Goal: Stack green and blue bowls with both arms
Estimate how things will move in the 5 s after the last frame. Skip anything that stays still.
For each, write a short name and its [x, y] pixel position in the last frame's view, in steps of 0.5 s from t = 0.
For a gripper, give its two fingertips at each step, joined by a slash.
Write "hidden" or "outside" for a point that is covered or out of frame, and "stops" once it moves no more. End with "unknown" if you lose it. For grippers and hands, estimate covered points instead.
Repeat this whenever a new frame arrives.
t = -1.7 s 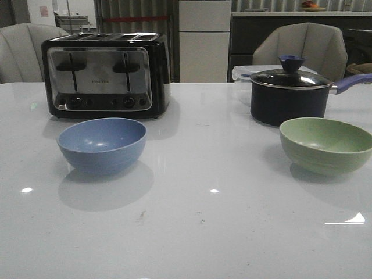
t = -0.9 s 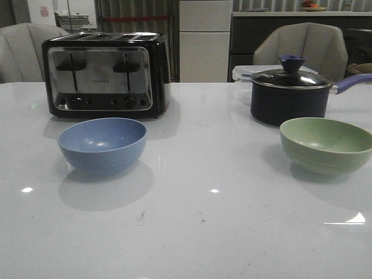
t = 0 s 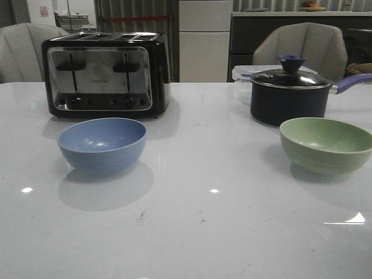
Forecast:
green bowl: [327, 146] [327, 146] [327, 146] [326, 146] [322, 141] [270, 136] [196, 165] [184, 183] stops
robot's left gripper: outside outside outside outside outside outside outside outside outside outside outside/[8, 96]
robot's right gripper: outside outside outside [352, 145]/outside [356, 151]/[369, 153] [294, 115]/[305, 115] [215, 170]/[226, 168] [207, 131]/[231, 127] [296, 85]/[324, 76] outside outside

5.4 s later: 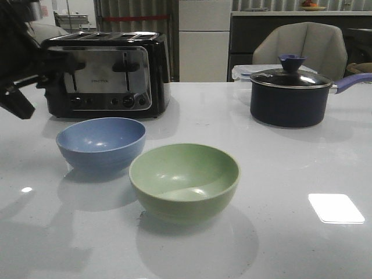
blue bowl: [102, 146] [101, 124] [101, 102] [114, 100] [147, 130] [180, 159] [187, 166] stops
robot's left gripper: [38, 122]/[68, 121] [58, 152]/[83, 151] [64, 142]/[72, 141] [100, 77]/[108, 77] [148, 121]/[156, 122] [155, 155]/[163, 158] [134, 121]/[156, 127] [36, 25]/[62, 33] outside outside outside

